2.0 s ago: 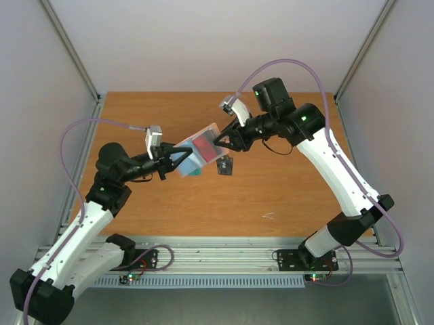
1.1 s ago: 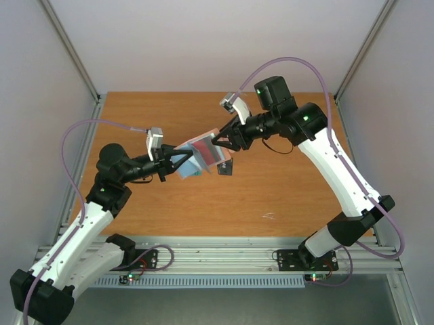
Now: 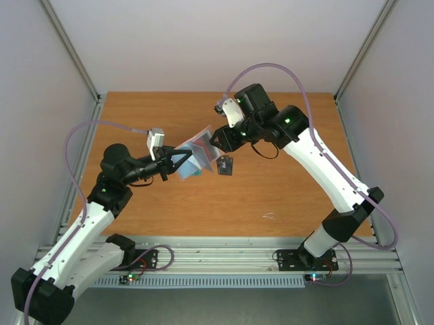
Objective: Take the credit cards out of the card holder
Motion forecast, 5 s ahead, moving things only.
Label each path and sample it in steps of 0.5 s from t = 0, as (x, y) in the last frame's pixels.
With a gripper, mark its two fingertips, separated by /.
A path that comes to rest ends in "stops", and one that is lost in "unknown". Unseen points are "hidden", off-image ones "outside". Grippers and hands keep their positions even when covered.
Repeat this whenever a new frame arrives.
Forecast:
pink card holder with clear sleeves: (196, 152) (193, 153) (196, 158) (206, 158) (221, 146) (237, 135) (216, 148) (202, 158) (194, 156) (180, 143) (185, 140)
red VIP card: (205, 152) (198, 159) (203, 162) (216, 157) (224, 146) (232, 135) (208, 150) (192, 160) (183, 160) (171, 150) (178, 146)
red VIP card: (205, 142) (204, 143) hidden hidden hidden hidden (213, 156) (213, 160) (204, 156) (186, 141) (196, 133)
robot's left gripper: (191, 151)/(191, 152) (191, 151)/(191, 152) (194, 158)/(194, 159) (194, 164)/(194, 165) (194, 162)/(194, 163) (165, 141)/(176, 144) (178, 147)/(190, 162) (182, 149)/(192, 166) (188, 166)/(188, 167) (170, 153)/(171, 153) (181, 148)/(181, 149)
robot's right gripper: (212, 144)/(219, 134) (202, 160)/(210, 142) (207, 164)/(212, 143) (214, 164)/(218, 136) (203, 159)/(203, 158) (237, 130)/(238, 129) (217, 140)/(218, 140) (202, 154)/(202, 154) (203, 159)/(204, 149) (196, 154)/(198, 143) (189, 152)/(190, 147)

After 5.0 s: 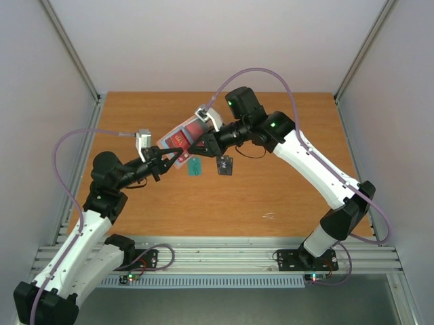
pink card holder with clear sleeves: (185, 139) (187, 144) (189, 148) (189, 149) (190, 149) (191, 152) (191, 151) (187, 146) (170, 149) (159, 155) (162, 155)
red VIP card: (179, 146) (181, 150) (184, 154) (188, 154) (189, 155) (193, 154) (194, 154) (217, 139) (234, 160) (231, 192) (228, 195)
red VIP card: (197, 133) (200, 138) (202, 142) (203, 141) (203, 141) (205, 144) (205, 144) (200, 140) hidden hidden hidden
robot's left gripper: (181, 149)/(182, 149) (185, 156)/(185, 156) (185, 155)/(186, 160) (185, 158)/(185, 158) (185, 158)/(186, 159) (185, 157)/(186, 160) (185, 158)/(185, 158) (185, 155)/(185, 156) (163, 154)/(163, 154) (159, 159)/(160, 159) (163, 158)/(163, 158)
robot's right gripper: (190, 152)/(191, 146) (191, 152)/(192, 147) (190, 153)/(190, 153) (196, 153)/(196, 152) (198, 151)/(198, 151) (203, 150)/(203, 150) (202, 152)/(202, 150) (211, 145)/(211, 145) (241, 157)/(241, 157) (230, 190)/(230, 190) (234, 194)/(240, 195)

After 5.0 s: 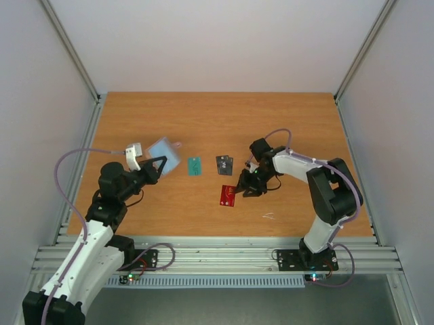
pink card holder with clear sleeves: (163, 155) (179, 151) (186, 149) (186, 147) (185, 146) (187, 145) (186, 142) (184, 141) (184, 142) (183, 140) (177, 135)
blue card: hidden hidden hidden hidden hidden hidden (186, 144) (184, 144) (181, 144) (178, 143) (173, 136)
red VIP card: hidden (193, 147) (202, 145) (204, 143) (203, 142) (204, 144) hidden hidden hidden hidden hidden
robot's left gripper: (164, 158)/(165, 158) (176, 155)/(176, 155) (178, 156)/(178, 157) (179, 157)/(179, 158) (179, 157)/(179, 157) (180, 157)/(180, 158) (178, 147)/(179, 148) (179, 148)/(180, 149) (179, 146)/(183, 160) (177, 147)/(177, 147) (151, 142)/(151, 143)
robot's right gripper: (235, 193)/(242, 194) (229, 144)/(234, 131) (218, 152)/(218, 135) (221, 146)/(222, 129) (215, 144)/(218, 126) (214, 145)/(217, 126) (199, 158)/(199, 139) (189, 147)/(191, 138) (191, 143)/(191, 143) (194, 146)/(195, 143) (206, 137)/(209, 131)

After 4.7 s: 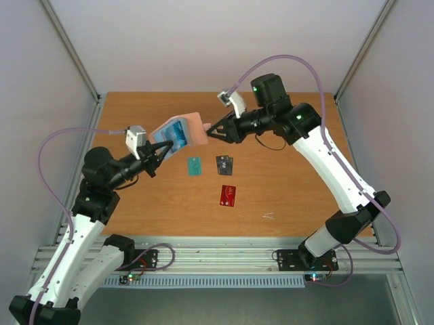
blue card: (174, 136) (172, 137) (171, 138) (174, 141) (175, 142) (177, 142) (179, 143) stops
robot's left gripper: (170, 141)/(170, 141) (152, 147)/(153, 147) (169, 142)/(169, 143) (172, 146)/(172, 147) stops
robot's right gripper: (207, 135)/(210, 129) (181, 152)/(182, 145) (182, 144)/(184, 140) (184, 143)/(185, 140) (183, 143)/(183, 143) (186, 143)/(186, 143) (190, 143)/(190, 142) (191, 141)/(191, 140) (190, 141)/(190, 141) (193, 140)/(193, 140) (191, 143)/(191, 140)

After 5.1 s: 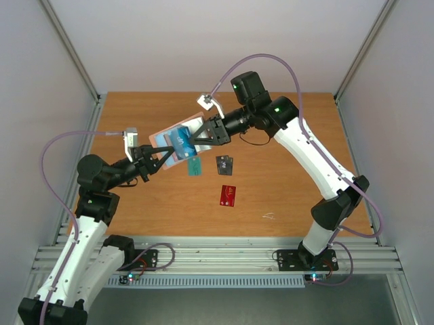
pink card holder with clear sleeves: (180, 140) (165, 138) (151, 137) (141, 145) (147, 149) (158, 148) (167, 143) (169, 143) (174, 146) (177, 146) (179, 142)
blue card: (182, 143) (197, 145) (210, 149) (199, 196) (196, 198) stops
red VIP card: (176, 143) (163, 140) (151, 138) (140, 146) (147, 149) (157, 148) (167, 143) (170, 143) (173, 145) (176, 146) (177, 143)
robot's left gripper: (172, 148)/(172, 148) (170, 146)/(170, 146) (145, 143)/(146, 143) (136, 154)/(136, 154) (141, 157)/(141, 156) (156, 156)/(156, 156) (164, 148)/(164, 148) (165, 147)/(166, 147) (167, 149)/(169, 151) (167, 149)/(169, 155) (171, 152)/(172, 155)
robot's right gripper: (190, 143)/(190, 141) (207, 131)/(207, 131) (213, 148)/(213, 148) (202, 194)/(202, 194) (199, 196)/(207, 197) (192, 156)/(208, 135) (173, 161)/(183, 142) (181, 150)/(181, 149) (183, 157)/(183, 157) (186, 156)/(186, 156) (188, 156)/(188, 156)

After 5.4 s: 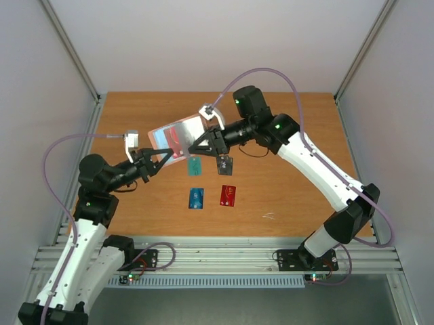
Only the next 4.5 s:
pink card holder with clear sleeves: (179, 140) (177, 140) (176, 139) (178, 141) (182, 142) (180, 140) (171, 137) (162, 140) (159, 143) (158, 149)
red VIP card: (177, 142) (177, 142) (176, 142) (178, 143) (181, 144) (196, 137) (225, 140) (233, 174) (231, 192) (231, 195)
robot's left gripper: (171, 149)/(171, 150) (142, 156)/(143, 156) (170, 151)/(170, 152) (171, 153)/(171, 154) (170, 152)/(171, 155) (171, 153)/(171, 153) (165, 149)/(166, 149) (154, 152)/(154, 152) (152, 154)/(153, 153) (152, 156)/(153, 156)
robot's right gripper: (191, 152)/(192, 145) (194, 156)/(198, 147) (188, 147)/(190, 140) (188, 148)/(188, 148) (191, 148)/(191, 148) (200, 146)/(200, 146) (227, 139)/(227, 139) (236, 189)/(236, 189) (233, 193)/(233, 193) (233, 197)/(241, 200)

